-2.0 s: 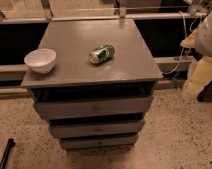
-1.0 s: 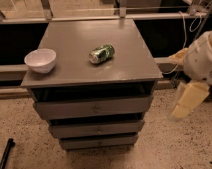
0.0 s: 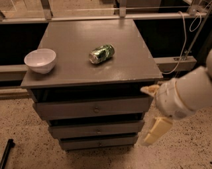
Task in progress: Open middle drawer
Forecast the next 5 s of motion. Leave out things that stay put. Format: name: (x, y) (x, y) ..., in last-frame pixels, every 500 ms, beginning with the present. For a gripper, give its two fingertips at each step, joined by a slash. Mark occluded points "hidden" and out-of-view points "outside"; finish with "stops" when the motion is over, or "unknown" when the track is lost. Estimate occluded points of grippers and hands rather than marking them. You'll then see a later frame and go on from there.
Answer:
robot gripper: (141, 89)/(143, 145) (129, 94)/(128, 145) (121, 96)/(126, 147) (114, 109)/(120, 157) (112, 115)/(119, 158) (112, 118)/(118, 160) (114, 120)/(119, 160) (115, 120)/(120, 156) (114, 118)/(120, 152) (116, 116)/(120, 147) (119, 113)/(121, 143)

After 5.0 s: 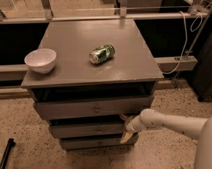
gray wooden drawer: (97, 125) (97, 125) (97, 125) (96, 128) (96, 129) (96, 129) (96, 129) (97, 131) (97, 136) (98, 139) (98, 139)
robot gripper: (119, 113)/(121, 143) (118, 116)/(119, 138) (117, 118)/(117, 133) (117, 120)/(118, 138) (118, 117)/(121, 146) (118, 117)/(121, 146) (118, 122)/(121, 148) (119, 127)/(121, 153) (119, 136)/(123, 159) (118, 141)/(123, 159) (115, 137)/(119, 148)

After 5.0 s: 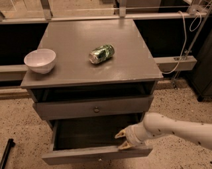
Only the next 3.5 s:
gray wooden drawer: (98, 139) (98, 139) (98, 139) (98, 139) (98, 141) (98, 144) stops
robot gripper: (115, 137)/(119, 148) (112, 135)/(114, 141) (109, 132)/(109, 134) (108, 138)/(109, 140) (109, 144)/(110, 147) (111, 150)/(111, 152) (112, 152)/(113, 154) (114, 147)/(115, 149)

